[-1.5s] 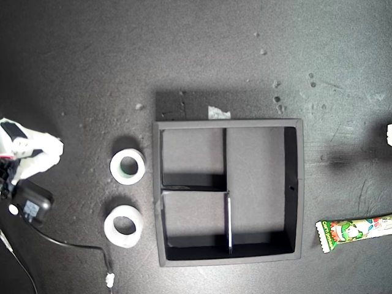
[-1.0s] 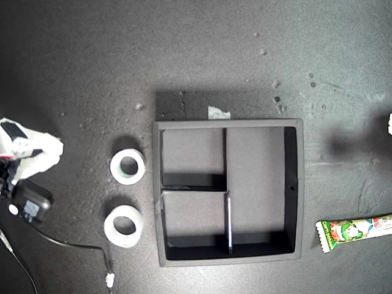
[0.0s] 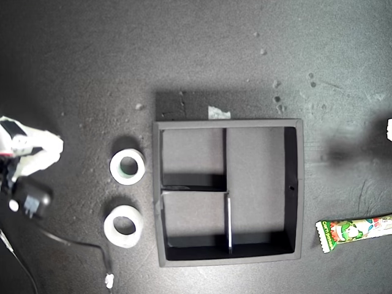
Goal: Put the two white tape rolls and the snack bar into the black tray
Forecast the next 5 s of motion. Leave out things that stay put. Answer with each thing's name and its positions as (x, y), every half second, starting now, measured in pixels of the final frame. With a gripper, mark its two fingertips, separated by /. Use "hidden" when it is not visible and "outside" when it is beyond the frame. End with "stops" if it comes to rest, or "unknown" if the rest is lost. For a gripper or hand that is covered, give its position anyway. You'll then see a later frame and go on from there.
small white tape roll: (127, 167) (127, 167) (127, 167) (127, 167) (127, 167) (127, 167) (127, 167) (121, 167) (132, 182) (168, 216) (188, 240)
left gripper: (62, 145)/(59, 156) (62, 108)/(64, 130) (62, 71)/(69, 104) (88, 108)/(86, 127) (115, 144)/(98, 167) (130, 169)/(109, 181) (133, 173)/(108, 177) (122, 169)/(108, 173) (133, 182)/(121, 187) (169, 217)/(155, 220) (189, 240)/(178, 244)
right gripper: (389, 124)/(388, 134) (382, 121)/(381, 132) (376, 118)/(374, 129) (368, 144)/(365, 157) (369, 133)/(365, 147) (369, 126)/(366, 141) (369, 132)/(366, 149) (369, 134)/(366, 151) (371, 129)/(367, 145) (370, 151)/(366, 165) (358, 213)/(355, 226)

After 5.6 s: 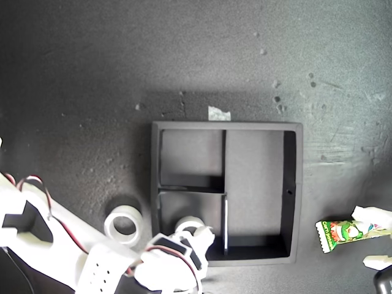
large white tape roll: (124, 226) (124, 226) (124, 226) (124, 226) (124, 225) (123, 223) (129, 210) (135, 197) hidden (190, 162) (182, 164)
green wrapped snack bar: (371, 228) (371, 228) (366, 228) (360, 214) (356, 207) (355, 212) (361, 182) (368, 150) (362, 143) (357, 180) (360, 172)
black divided tray: (227, 194) (227, 194) (227, 194) (227, 194) (227, 194) (227, 194) (227, 194) (227, 194) (226, 194) (224, 193) (218, 190)
left gripper: (210, 233)/(182, 240) (169, 217)/(145, 229) (105, 225)/(92, 236) (112, 234)/(99, 243) (123, 234)/(107, 244) (125, 221)/(113, 233) (130, 210)/(117, 219) (136, 197)/(121, 205) (183, 172)/(170, 179) (195, 160)/(178, 169) (187, 156)/(159, 170)
right gripper: (354, 214)/(365, 262) (361, 205)/(371, 239) (363, 218)/(365, 234) (355, 207)/(349, 221) (350, 201)/(342, 215) (348, 203)/(340, 220) (343, 163)/(332, 175) (338, 121)/(324, 126) (332, 113)/(319, 116) (327, 161)/(314, 165) (333, 152)/(321, 157)

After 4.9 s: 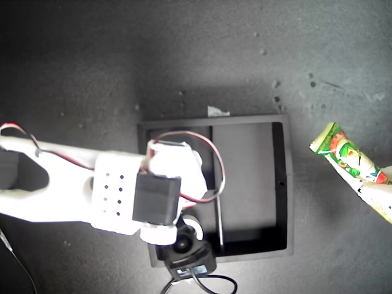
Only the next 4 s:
green wrapped snack bar: (366, 173) (334, 166) (301, 159) (270, 167) (249, 176) stops
left gripper: (197, 158)/(167, 171) (147, 146)/(125, 165) (97, 135)/(83, 159) (65, 138)/(59, 157) (61, 145)/(58, 157) (61, 143)/(58, 155) stops
right gripper: (339, 151)/(326, 156) (312, 157)/(301, 158) (285, 163)/(277, 161) (256, 180)/(249, 177) (271, 186)/(263, 184) (334, 170)/(329, 170) (364, 156)/(362, 164) (373, 147)/(373, 158) (381, 136)/(383, 147)

